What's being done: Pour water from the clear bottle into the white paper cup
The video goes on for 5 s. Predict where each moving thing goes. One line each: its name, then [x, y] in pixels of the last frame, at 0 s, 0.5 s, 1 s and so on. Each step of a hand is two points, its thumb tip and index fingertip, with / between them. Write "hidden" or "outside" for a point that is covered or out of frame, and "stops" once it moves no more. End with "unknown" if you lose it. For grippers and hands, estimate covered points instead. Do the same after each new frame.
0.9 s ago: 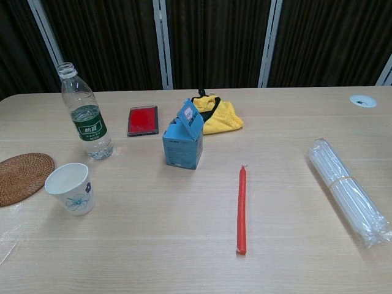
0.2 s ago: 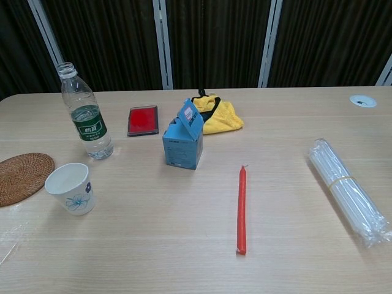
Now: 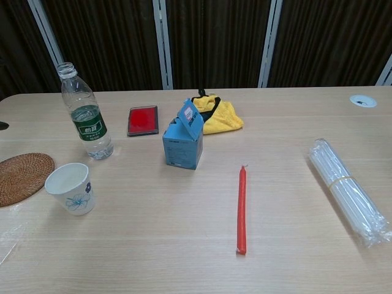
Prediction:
clear plastic water bottle: [86, 116] [86, 116] [89, 115] [91, 117] [91, 107] [47, 94] [7, 126] [9, 135] [20, 137] [28, 138] [34, 139]
robot hand: [9, 126]/[0, 89] [62, 132]/[60, 87] [97, 127]/[88, 98] [110, 127]/[103, 109] [110, 113]/[104, 97] [65, 110]/[62, 85] [17, 148]/[28, 118] [12, 161]/[30, 129] [20, 160]/[42, 124] [25, 158]/[50, 125] [29, 156]/[59, 127]

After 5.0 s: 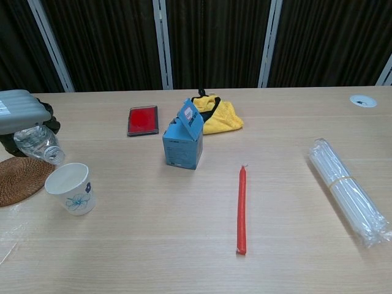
clear plastic water bottle: [34, 139] [34, 142] [34, 140] [33, 135] [33, 134] [28, 111] [56, 88] [90, 108] [107, 122] stops
robot hand: [29, 156]/[59, 127] [28, 157]/[61, 128] [26, 153]/[60, 126] [24, 148]/[59, 121] [26, 149]/[58, 121] [39, 136]/[46, 96] [76, 102]/[73, 82] [110, 117]/[105, 101] [123, 132]/[124, 107] [108, 129]/[102, 92] [23, 116]/[26, 52]

